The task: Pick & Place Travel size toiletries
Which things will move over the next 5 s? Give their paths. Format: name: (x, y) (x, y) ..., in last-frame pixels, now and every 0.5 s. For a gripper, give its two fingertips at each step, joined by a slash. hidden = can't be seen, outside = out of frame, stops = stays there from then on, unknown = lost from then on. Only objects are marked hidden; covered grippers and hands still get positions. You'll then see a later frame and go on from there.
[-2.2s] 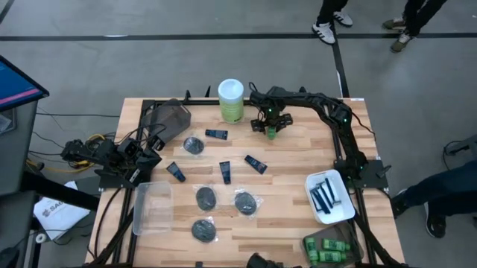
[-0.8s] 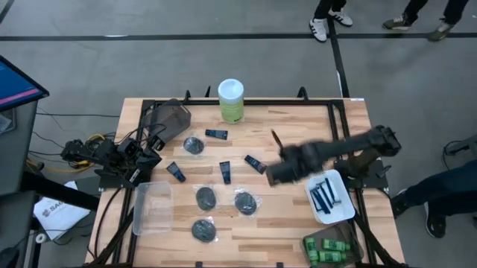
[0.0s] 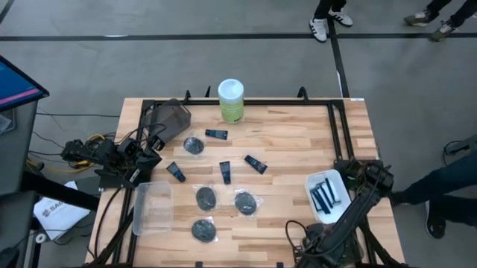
robot's left gripper: (160, 158)/(160, 158) (163, 159)/(163, 160) (173, 164)/(172, 165) (172, 163)/(172, 163) (170, 155)/(170, 155) (169, 149)/(169, 149) (171, 144)/(170, 144) (171, 144)/(171, 144) (171, 144)/(171, 144) (172, 137)/(172, 137) (209, 162)/(208, 168)
robot's right gripper: (320, 255)/(327, 255) (321, 257)/(332, 256) (311, 250)/(327, 248) (285, 174)/(293, 166) (305, 98)/(305, 97) (273, 102)/(273, 102) (316, 120)/(316, 120) (309, 142)/(309, 142) (297, 158)/(297, 158) stops

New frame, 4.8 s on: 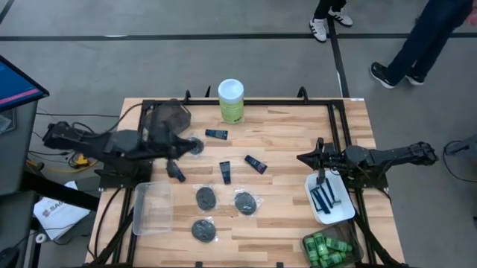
wrapped round black soap: (246, 203) (246, 203) (246, 203) (246, 203) (245, 200) (245, 196) (241, 193) (206, 202) (174, 210) (156, 209) (156, 210)
robot's left gripper: (197, 143)/(197, 144) (219, 175)/(214, 192) (240, 192)/(234, 209) (239, 202)/(232, 216) (239, 198)/(236, 206) (237, 201)/(237, 201) (238, 194)/(238, 194) (197, 191)/(197, 191) (155, 206)/(155, 206) (148, 203)/(148, 204) (146, 203)/(142, 210)

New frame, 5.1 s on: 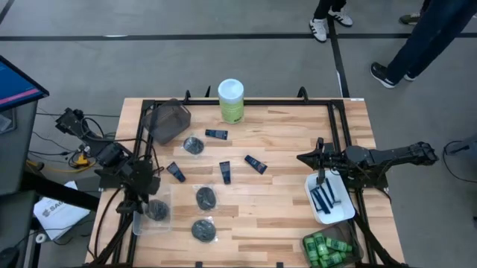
wrapped round black soap: (203, 231) (203, 231) (203, 231) (204, 230) (207, 229) (208, 231) (188, 230) (154, 225) (151, 214) (155, 210) (155, 210)
robot's left gripper: (148, 204)/(143, 213) (189, 213)/(180, 225) (204, 231)/(196, 242) (207, 234)/(200, 243) (207, 234)/(205, 237) (207, 236)/(207, 236) (188, 232)/(188, 232) (153, 221)/(153, 222) (147, 210)/(147, 210) (151, 205)/(149, 208) (179, 195)/(176, 206)

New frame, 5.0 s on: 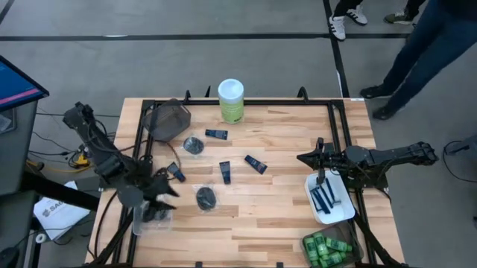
wrapped round black soap: (206, 198) (206, 198) (206, 198) (206, 198) (205, 197) (205, 197) (206, 196) (205, 199) (198, 215) (185, 229) (160, 225)
robot's left gripper: (179, 195)/(176, 206) (206, 173)/(207, 185) (214, 175)/(216, 187) (214, 177)/(215, 186) (207, 170)/(209, 183) (200, 173)/(203, 184) (200, 177)/(201, 178) (207, 182)/(207, 182) (214, 192)/(214, 192) (179, 217)/(179, 217) (159, 204)/(159, 204)

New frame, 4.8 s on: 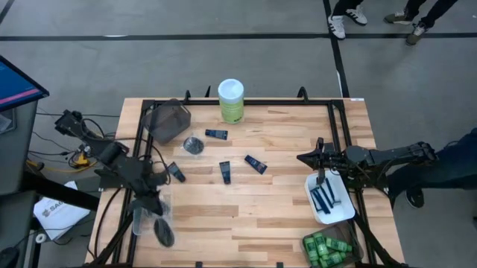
wrapped round black soap: (164, 232) (156, 216) (153, 209) (155, 211) stops
robot's left gripper: (162, 214)/(162, 214) (154, 199)/(154, 199) (148, 194)/(148, 194) (152, 201)/(150, 206) (166, 171)/(157, 177) (195, 163)/(190, 172) (203, 130)/(209, 137) (200, 126)/(211, 134) (199, 134)/(209, 142) (193, 141)/(203, 149) (197, 148)/(201, 151)

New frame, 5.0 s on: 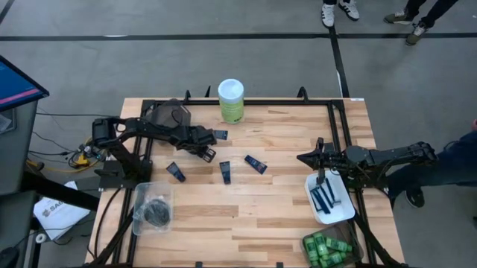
wrapped round black soap: (195, 146) (199, 159) (202, 172) (183, 191) (159, 201) stops
robot's left gripper: (198, 148)/(201, 151) (202, 148)/(204, 149) (206, 154)/(206, 154) (184, 197)/(184, 197) (156, 191)/(156, 191) (149, 186)/(150, 188) (148, 187)/(150, 195) (162, 194)/(160, 199) (195, 180)/(195, 190) (194, 177)/(195, 191) (180, 166)/(190, 174)

